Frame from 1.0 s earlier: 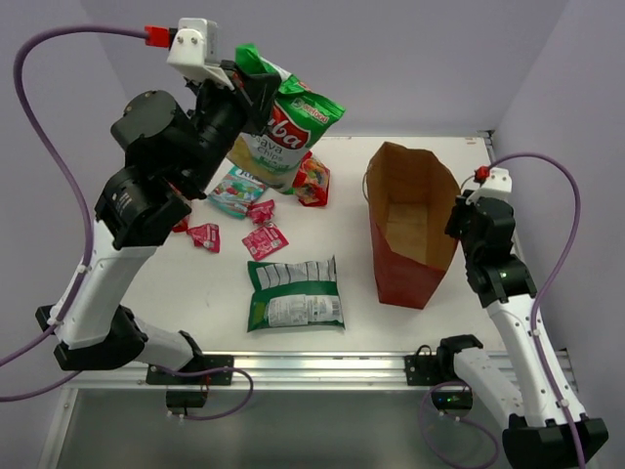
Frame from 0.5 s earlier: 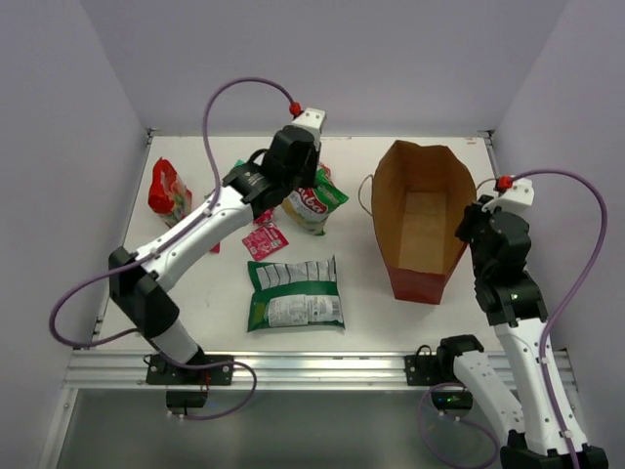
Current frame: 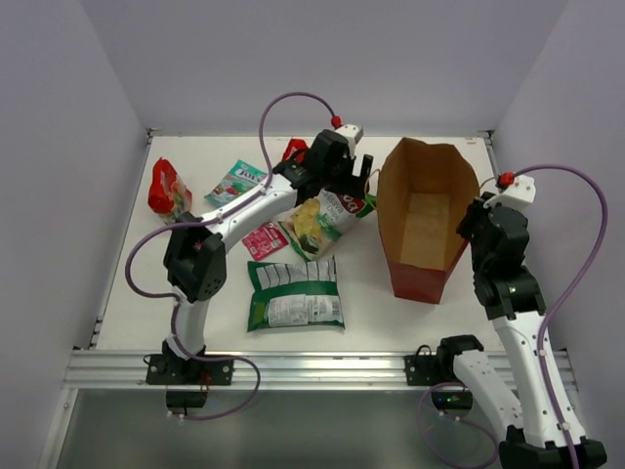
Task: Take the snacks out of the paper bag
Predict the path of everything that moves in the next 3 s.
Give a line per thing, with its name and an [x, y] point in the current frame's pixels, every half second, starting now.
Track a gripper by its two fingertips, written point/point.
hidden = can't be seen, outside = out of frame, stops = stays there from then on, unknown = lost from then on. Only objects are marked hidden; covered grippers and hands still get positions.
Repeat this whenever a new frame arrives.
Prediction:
red and brown paper bag: [426, 218] [427, 198] [440, 195] [448, 196] stops
robot's left gripper: [338, 179]/[367, 188] [238, 114]/[279, 113] [214, 152]/[255, 153] [206, 157]/[247, 158] [188, 155]/[233, 155] [103, 180]/[153, 175] [93, 200]/[143, 192]
robot's right gripper: [471, 205]/[471, 205] [473, 179]/[473, 179] [484, 174]/[485, 175] [480, 169]/[506, 189] [512, 172]/[552, 195] [522, 216]/[576, 221] [522, 228]/[577, 230]

